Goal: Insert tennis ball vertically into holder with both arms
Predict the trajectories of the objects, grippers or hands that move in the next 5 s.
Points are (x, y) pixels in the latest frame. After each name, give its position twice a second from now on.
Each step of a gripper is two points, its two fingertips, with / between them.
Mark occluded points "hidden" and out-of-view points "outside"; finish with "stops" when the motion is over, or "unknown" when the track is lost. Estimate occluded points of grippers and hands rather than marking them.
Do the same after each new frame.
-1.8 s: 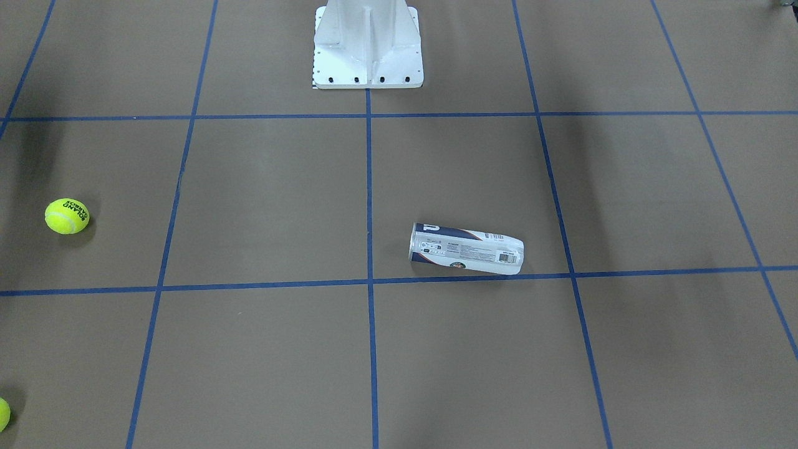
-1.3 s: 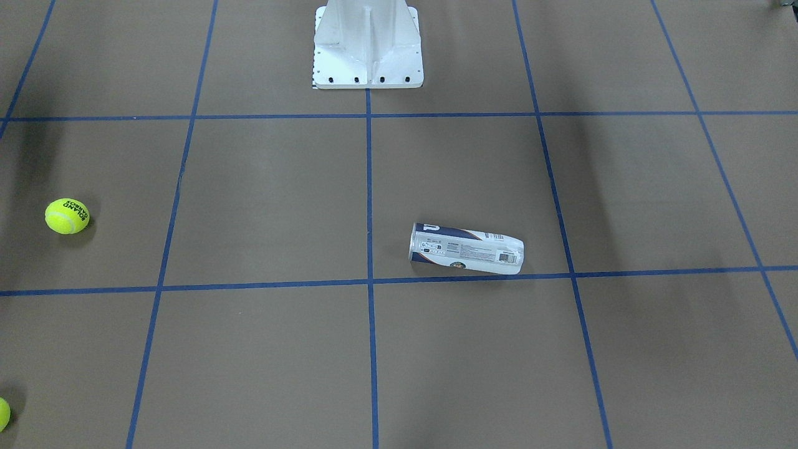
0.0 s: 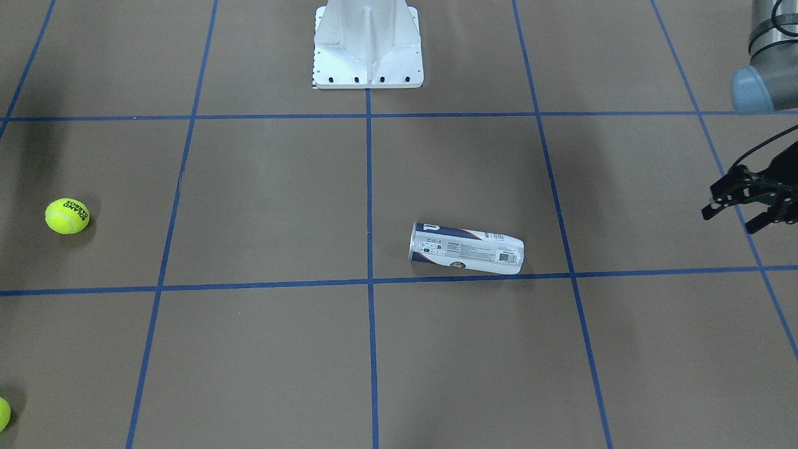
tennis ball can: (466, 249) (466, 249) (466, 249) (466, 249) (466, 249) (466, 249) (466, 249) (466, 249) (461, 252) (455, 254) (417, 250)
robot's left gripper: (706, 241)/(664, 224) (543, 254)/(502, 220) (459, 252)/(426, 217) (421, 244)/(408, 209) (414, 244)/(413, 209) (412, 250)/(414, 215) (414, 253)/(416, 218) (410, 257)/(413, 223) (413, 260)/(415, 229) (404, 261)/(405, 232) (374, 261)/(364, 232)

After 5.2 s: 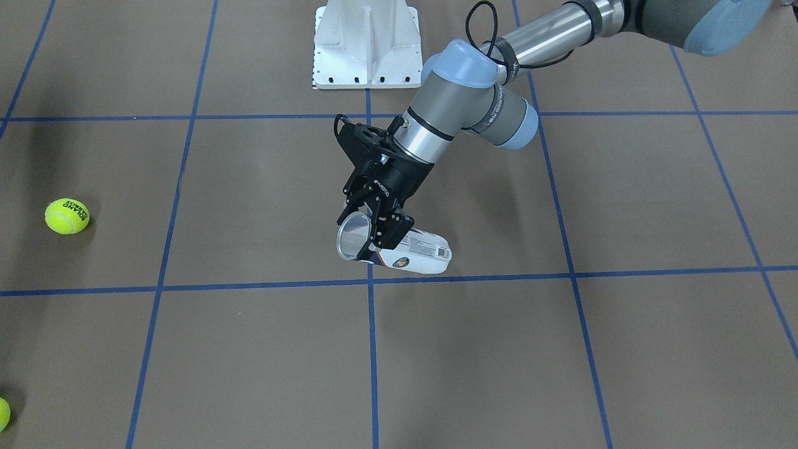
tennis ball can: (394, 247) (369, 229) (344, 212) (341, 206) (344, 205) (344, 204) (343, 203) (344, 202) (350, 201) stops
yellow tennis ball: (67, 216) (67, 216) (67, 216) (67, 216) (67, 216) (67, 216) (67, 216) (72, 216) (92, 215) (112, 215) (169, 191)
robot's left gripper: (361, 257)/(344, 227) (352, 241)/(325, 209) (336, 211)/(305, 180) (351, 204)/(317, 174) (352, 201)/(318, 171) (352, 200)/(318, 170) (352, 200)/(319, 170) (353, 200)/(320, 170) (363, 198)/(331, 169) stops
robot's right gripper: outside outside (22, 182)/outside (47, 178)/outside (59, 195)/(9, 208) (86, 206)/(38, 220) (89, 208)/(42, 221) (87, 214)/(53, 223) (94, 212)/(60, 222) (142, 208)/(108, 219) (196, 181)/(156, 190)

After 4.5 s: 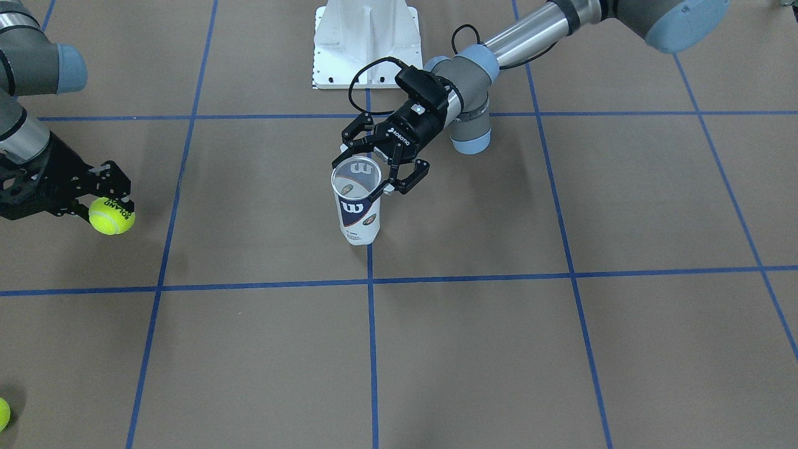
yellow tennis ball: (112, 215) (171, 190) (230, 166) (279, 154) (318, 154) (334, 159) (344, 164) (352, 169) stops
robot's right gripper: (144, 208)/(109, 218) (197, 181)/(158, 189) (259, 159)/(219, 166) (305, 151)/(265, 158) (346, 155)/(305, 161) (357, 157)/(317, 162) (369, 162)/(330, 166) (374, 161)/(330, 166) (378, 158)/(323, 164) (376, 158)/(321, 164) (295, 198)/(239, 199)

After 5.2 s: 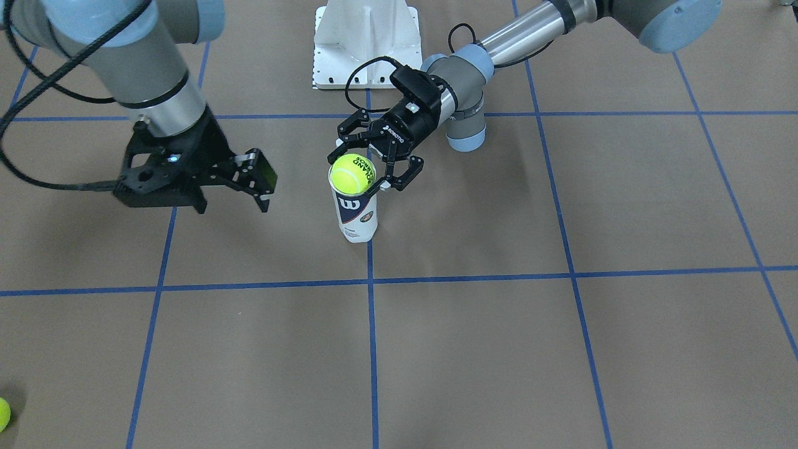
yellow tennis ball: (0, 414) (0, 414) (0, 414) (0, 415) (0, 417) (1, 421) (4, 422) (42, 383) (107, 313) (221, 221) (295, 164)
robot's right gripper: (226, 230)/(166, 232) (72, 353)/(7, 348) (11, 413)/outside (12, 420)/outside (12, 418)/outside (12, 418)/outside (16, 420)/outside (72, 375)/(29, 369) (169, 267)/(129, 262) (271, 188)/(232, 186) (329, 157)/(291, 157)

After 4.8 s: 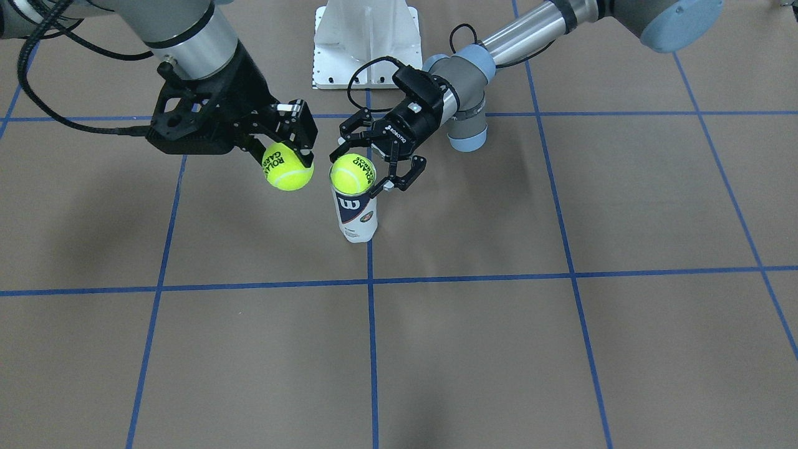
yellow tennis ball: (288, 166) (306, 162) (323, 159) (341, 155) (348, 167) (353, 180) (358, 193) (359, 197) stops
robot's left gripper: (368, 194)/(332, 161) (368, 194)/(332, 161) (368, 194)/(332, 160) (368, 193)/(332, 159) (368, 193)/(332, 159) (369, 193)/(332, 158) (369, 193)/(332, 159) (369, 188)/(331, 152) (398, 167)/(359, 129) (512, 176)/(466, 144) (640, 220)/(584, 199)
robot's right gripper: (308, 166)/(270, 165) (348, 152)/(310, 152) (363, 152)/(325, 153) (363, 155)/(326, 156) (364, 159)/(327, 158) (370, 165)/(333, 164) (376, 165)/(326, 164) (378, 163)/(325, 162) (333, 171)/(279, 170) (205, 200)/(149, 198) (78, 221)/(14, 222)

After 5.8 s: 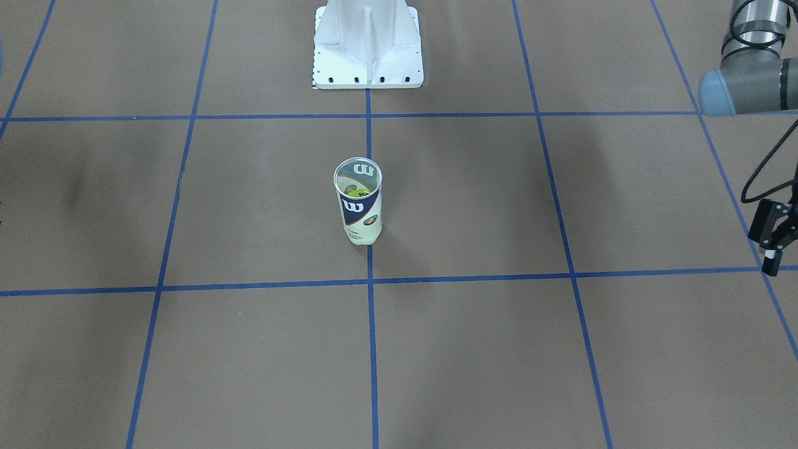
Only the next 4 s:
robot's left gripper: outside/(770, 276) outside outside/(796, 243) outside outside outside/(796, 208) outside/(793, 199) outside/(791, 199) outside

